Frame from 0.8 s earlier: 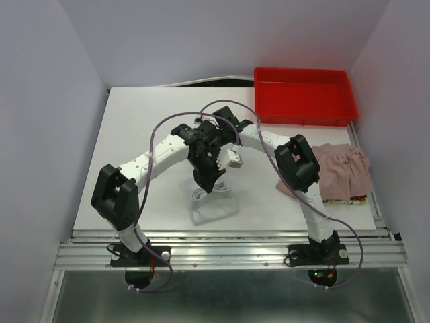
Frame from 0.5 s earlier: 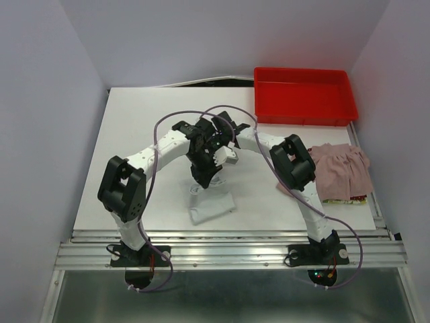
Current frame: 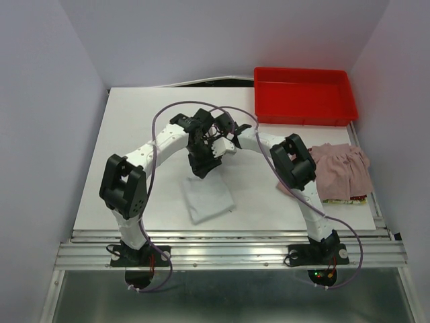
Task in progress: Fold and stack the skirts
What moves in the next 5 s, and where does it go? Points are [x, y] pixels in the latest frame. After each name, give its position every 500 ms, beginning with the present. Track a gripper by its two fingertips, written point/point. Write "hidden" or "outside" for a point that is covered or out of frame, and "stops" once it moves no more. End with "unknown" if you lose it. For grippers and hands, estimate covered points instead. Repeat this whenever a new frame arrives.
white skirt: [208, 196] [208, 196] [208, 193] [209, 186] [209, 183] [209, 183] [209, 183] [212, 183] [215, 183] [220, 183] [244, 185]
robot's left gripper: [202, 168]/[204, 178] [193, 173]/[196, 178] [202, 190]/[204, 191] [203, 164]/[209, 170] [212, 189]/[214, 201] [217, 193]/[218, 204] [217, 198]/[218, 198] [222, 193]/[222, 194] [221, 193]/[222, 194] [221, 188]/[222, 196] [202, 148]/[209, 163]
robot's right gripper: [199, 168]/[200, 167] [205, 161]/[210, 159] [231, 177]/[240, 176] [244, 177]/[253, 179] [242, 181]/[249, 187] [240, 179]/[247, 185] [236, 179]/[246, 188] [224, 183]/[233, 191] [216, 181]/[223, 189] [218, 189]/[218, 190] [234, 179]/[235, 178]

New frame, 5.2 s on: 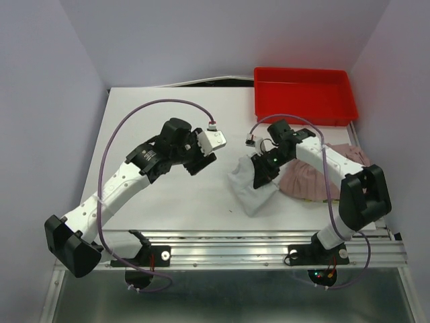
white skirt: [254, 185] [287, 166] [315, 159] [325, 164] [325, 170] [331, 168] [335, 168] [339, 168] stops
pink skirt: [329, 174] [329, 174] [328, 175] [325, 179] [324, 182] [326, 180] [329, 179] stops
robot's left gripper: [200, 150]/[208, 164] [201, 152]/[208, 166] [205, 153]/[212, 167] [203, 160]/[209, 173] [201, 159]/[208, 173] [200, 162]/[207, 175] [200, 162]/[207, 175] [197, 160]/[205, 174] [192, 154]/[201, 167] [166, 124]/[180, 132] [161, 142]/[176, 149]
robot's right gripper: [254, 187]/[255, 186] [290, 169]/[291, 168] [316, 156]/[318, 156] [329, 170]/[330, 169] [331, 175]/[333, 175] [343, 168]/[343, 168] [350, 170]/[350, 170] [348, 164]/[360, 170] [356, 142]/[378, 146] [296, 121]/[315, 117] [249, 173]/[263, 165]

